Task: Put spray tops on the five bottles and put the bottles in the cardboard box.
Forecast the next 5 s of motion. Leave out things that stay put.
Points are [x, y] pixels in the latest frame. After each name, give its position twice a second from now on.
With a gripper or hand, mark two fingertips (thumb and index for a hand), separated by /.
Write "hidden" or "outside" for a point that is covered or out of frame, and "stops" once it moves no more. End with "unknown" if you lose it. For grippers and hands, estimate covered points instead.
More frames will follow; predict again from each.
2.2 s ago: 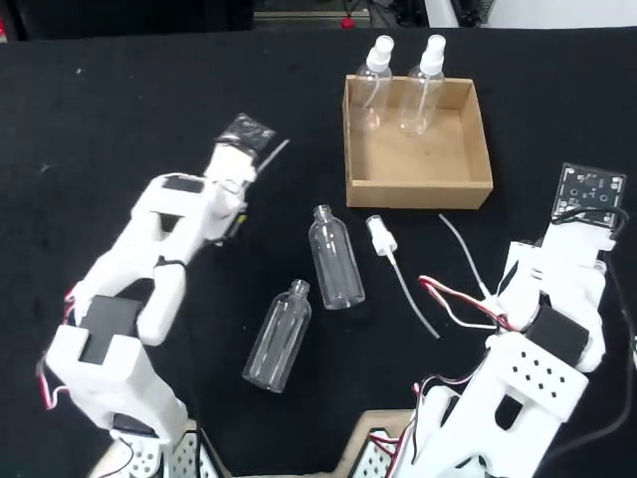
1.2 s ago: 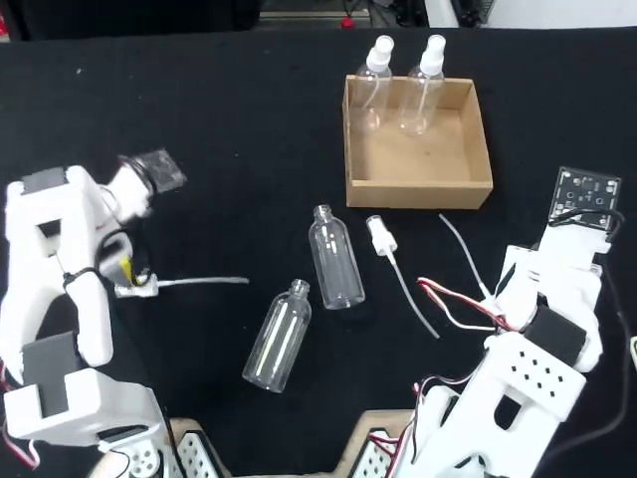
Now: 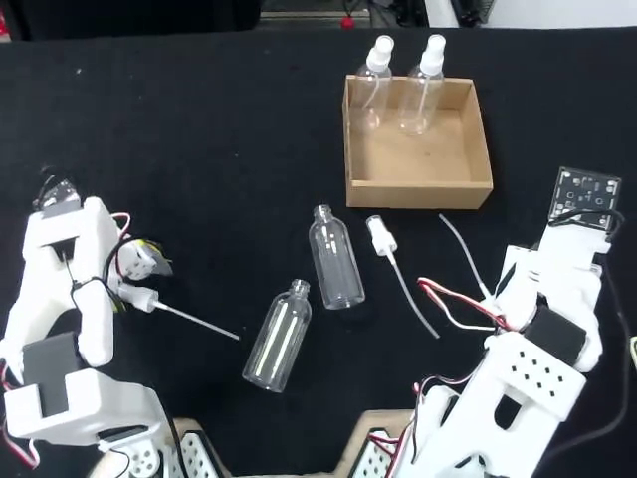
white spray top with tube: [171, 310] [169, 283] [167, 256] [184, 266] [184, 266] [183, 267] [185, 274] [195, 282] [200, 285] stops
left gripper: [121, 303]/[130, 283] [153, 261]/[148, 250] [185, 220]/[165, 217] [214, 234]/[169, 225] [208, 233]/[169, 227] [194, 227]/[172, 226] [206, 225]/[184, 224] [208, 234]/[186, 235] stops
right gripper: [538, 242]/[576, 254] [538, 242]/[576, 254] [538, 242]/[576, 254] [538, 242]/[576, 254] [538, 242]/[576, 254] [541, 241]/[580, 254] [560, 237]/[597, 255] [548, 215]/[586, 235] [543, 207]/[583, 229] [544, 208]/[586, 234] [539, 228]/[586, 258]

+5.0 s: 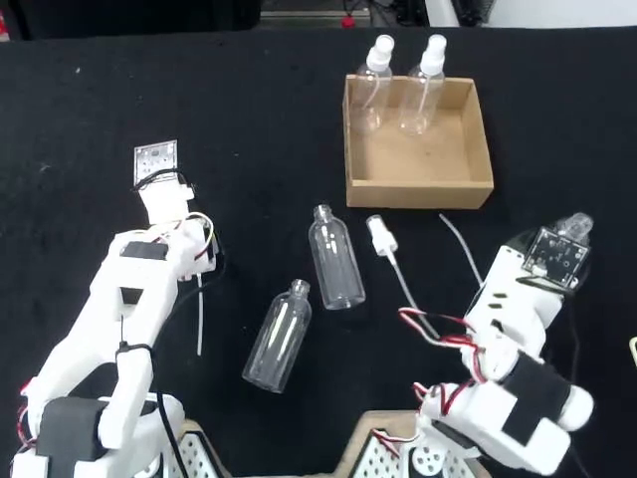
clear plastic bottle: [555, 253] hidden [546, 271] hidden hidden [547, 274] [547, 274] [547, 274] [547, 274] [547, 274] hidden
right gripper: [539, 228]/[586, 258] [538, 229]/[615, 270] [532, 239]/[609, 278] [542, 235]/[623, 279] [536, 248]/[616, 291] [530, 250]/[609, 291] [530, 247]/[607, 284] [523, 254]/[602, 285] [519, 259]/[598, 289] [520, 259]/[596, 289] [521, 255]/[594, 285]

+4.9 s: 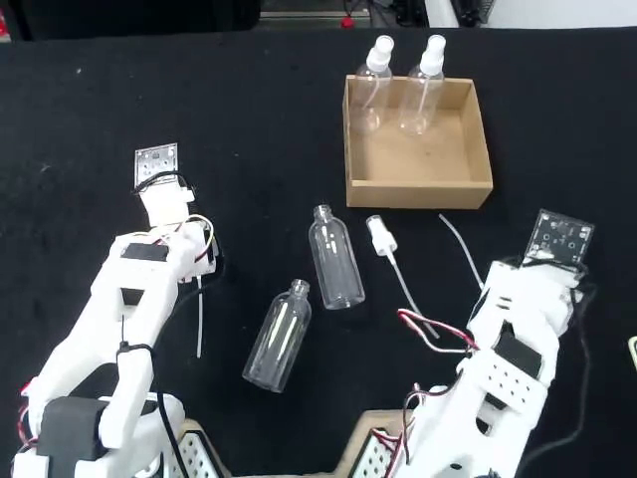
white spray top with tube: [200, 288] [200, 288] [200, 288] [200, 288] [183, 284] [159, 275] [136, 270] [131, 245] [161, 210] [204, 179] [248, 148]
clear plastic bottle: hidden hidden hidden hidden hidden [303, 245] [276, 256] [263, 262] [267, 263] stops
left gripper: [209, 241]/[187, 242] [209, 241]/[187, 242] [209, 241]/[187, 242] [209, 241]/[187, 242] [189, 234]/[167, 237] [158, 219]/[136, 225] [127, 213]/[106, 223] [120, 183]/[98, 193] [156, 147]/[129, 155] [209, 123]/[176, 126] [261, 98]/[223, 96]
right gripper: [522, 256]/[596, 286] [521, 253]/[587, 283] [527, 244]/[579, 270] [538, 239]/[581, 261] [463, 221]/[506, 226] [332, 229]/[373, 211] [253, 251]/[291, 226] [239, 265]/[278, 231] [242, 272]/[283, 231] [244, 275]/[284, 233] [245, 277]/[285, 236]

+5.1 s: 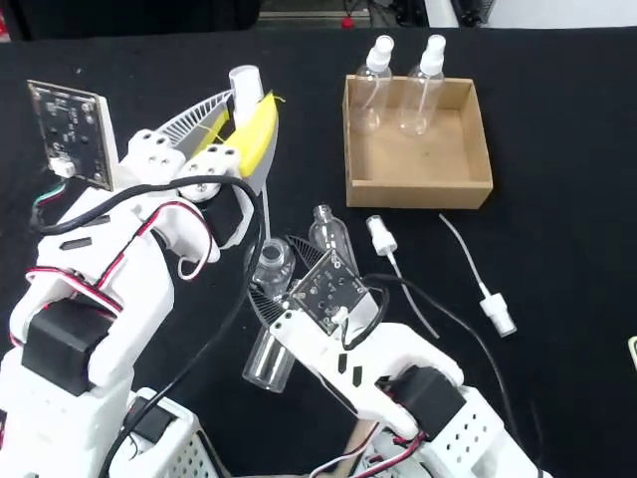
white spray top with tube: [257, 141] [260, 180] [264, 217] [270, 248] [356, 210] [454, 127] [466, 97] [469, 98] hidden hidden hidden
clear plastic bottle: [271, 267] [272, 268] [273, 269] [275, 271] [352, 227] [444, 149] [457, 116] [460, 112] [460, 109] [455, 102] [455, 102]
left gripper: [272, 93]/[233, 91] [274, 142]/[238, 136] [275, 179]/[237, 169] [275, 191]/[224, 175] [216, 195]/[163, 193] [184, 208]/[139, 220] [187, 215]/[145, 227] stops
right gripper: [246, 278]/[286, 236] [247, 280]/[285, 237] [249, 281]/[286, 238] [251, 283]/[292, 241] [324, 231]/[371, 207] [418, 150]/[467, 146] [436, 111]/[481, 113] [442, 102]/[484, 106] [443, 100]/[485, 106] [439, 93]/[481, 99] [439, 93]/[481, 99]
human hand: outside outside outside outside outside outside outside [566, 471]/[539, 466] [546, 438]/[519, 423] [541, 415]/[520, 400] [541, 423]/[518, 413]

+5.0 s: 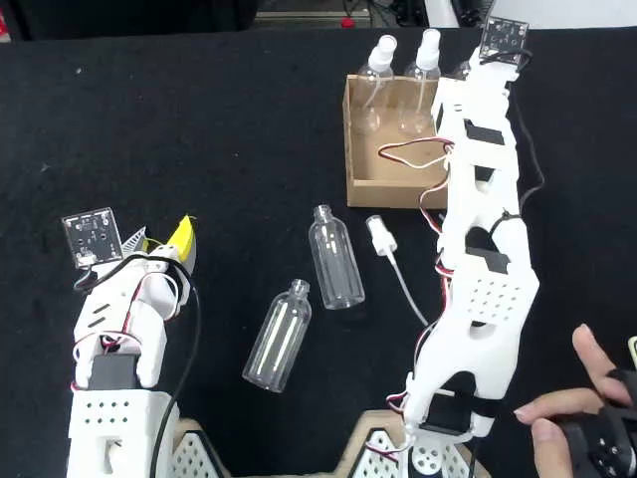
clear plastic bottle: [455, 102] [455, 102] [455, 103] [455, 104] [455, 104] [454, 105] [449, 113] [435, 128] [414, 140] [406, 145] [406, 145]
right gripper: [439, 93]/[481, 99] [439, 93]/[481, 99] [437, 94]/[484, 100] [437, 95]/[487, 101] [435, 99]/[507, 106] [435, 105]/[518, 113] [441, 105]/[523, 113] [452, 94]/[530, 106] [456, 90]/[528, 109] [456, 87]/[522, 108] [452, 83]/[513, 105]
human hand: [541, 423]/[518, 413] [539, 430]/[509, 423] [537, 437]/[505, 434] [530, 442]/[500, 448] [534, 450]/[505, 460] [547, 459]/[519, 471] [567, 470]/[541, 475] [588, 473]/[559, 471] [601, 463]/[559, 462] [587, 442]/[543, 441] [555, 414]/[515, 412]

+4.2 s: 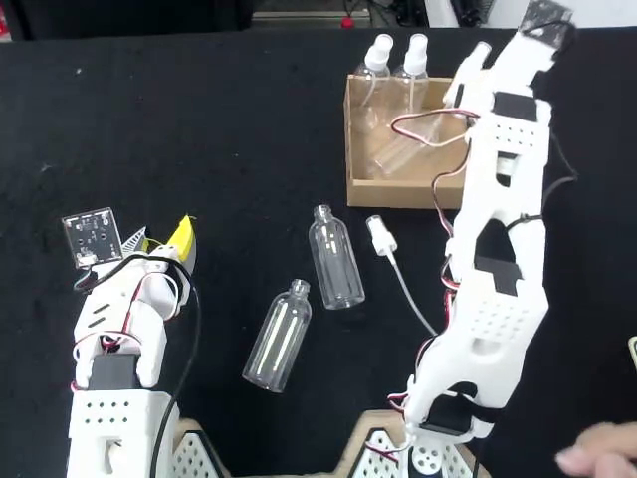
right gripper: [458, 89]/[527, 110] [454, 85]/[518, 106] [451, 82]/[509, 103] [449, 80]/[503, 102] [448, 81]/[500, 103] [448, 83]/[498, 104] [445, 84]/[489, 102] [443, 85]/[480, 101] [448, 86]/[480, 100] [452, 87]/[480, 99] [458, 86]/[482, 97]
human hand: [606, 459]/[559, 459] [574, 431]/[531, 430] [542, 403]/[503, 400] [528, 386]/[492, 382] [540, 385]/[505, 380] [552, 384]/[518, 378] [530, 384]/[497, 377] [508, 383]/[476, 376] [528, 386]/[495, 378] [548, 388]/[514, 380] [570, 392]/[534, 385]

